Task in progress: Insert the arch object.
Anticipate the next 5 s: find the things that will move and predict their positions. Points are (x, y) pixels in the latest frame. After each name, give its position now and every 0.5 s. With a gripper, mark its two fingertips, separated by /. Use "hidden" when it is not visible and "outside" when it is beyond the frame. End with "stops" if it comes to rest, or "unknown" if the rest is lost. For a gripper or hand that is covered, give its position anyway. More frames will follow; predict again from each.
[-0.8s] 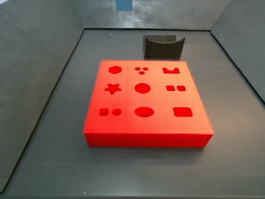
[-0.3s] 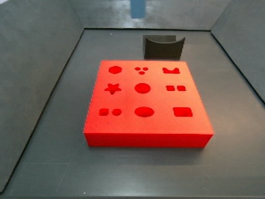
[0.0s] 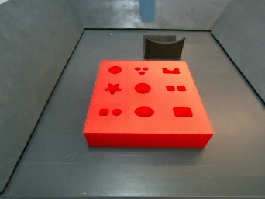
blue arch peg: (147, 9) (160, 16) (171, 26) (177, 35) (183, 38) (183, 39) (179, 40) (180, 41) (189, 42) (184, 51) (169, 52)
gripper: outside outside (183, 16)/(165, 17) (188, 31)/(171, 30) (195, 33)/(179, 31) (192, 36)/(179, 32) (186, 39)/(176, 33) (183, 40)/(178, 34) (192, 43)/(187, 36) (186, 51)/(184, 44) (171, 52)/(171, 45)

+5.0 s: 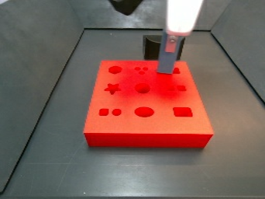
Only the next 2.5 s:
blue arch peg: (169, 52) (171, 51) (175, 51) (176, 52) (173, 58) (173, 67)
gripper: (171, 52)/(171, 45) (174, 53)/(173, 45) (179, 53)/(176, 45) (176, 53)/(174, 46) (176, 59)/(173, 52) (175, 71)/(173, 64)

